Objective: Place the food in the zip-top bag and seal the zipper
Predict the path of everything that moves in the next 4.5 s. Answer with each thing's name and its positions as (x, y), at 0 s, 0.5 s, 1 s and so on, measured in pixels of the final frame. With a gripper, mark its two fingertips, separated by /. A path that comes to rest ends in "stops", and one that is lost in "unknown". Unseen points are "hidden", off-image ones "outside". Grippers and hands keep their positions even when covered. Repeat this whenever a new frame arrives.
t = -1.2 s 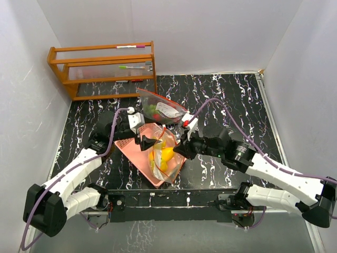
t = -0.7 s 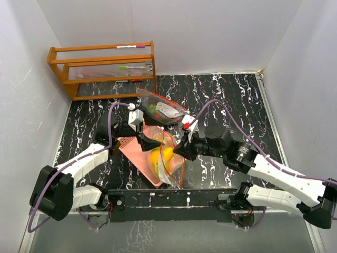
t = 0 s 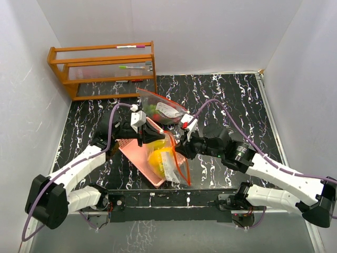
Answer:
clear zip-top bag with yellow fruit: (167, 159) (164, 158) (160, 156) (160, 154) (161, 151) (162, 147) (160, 139) (156, 131) (155, 127) (155, 127)
robot's left gripper: (165, 137)/(165, 137) (156, 125)/(156, 125) (152, 129)/(152, 129) (151, 128)/(151, 128) (151, 127)/(151, 128) (151, 122)/(151, 123) (147, 112)/(147, 113) (138, 103)/(139, 103) (125, 101)/(144, 108) (122, 102)/(142, 107)
robot's right gripper: (173, 148)/(174, 146) (171, 131)/(180, 117) (150, 134)/(156, 120) (145, 130)/(149, 120) (146, 126)/(147, 124) (157, 128)/(159, 126) (174, 137)/(175, 136) (185, 146)/(186, 144) (180, 152)/(196, 143) (185, 145)/(204, 143)

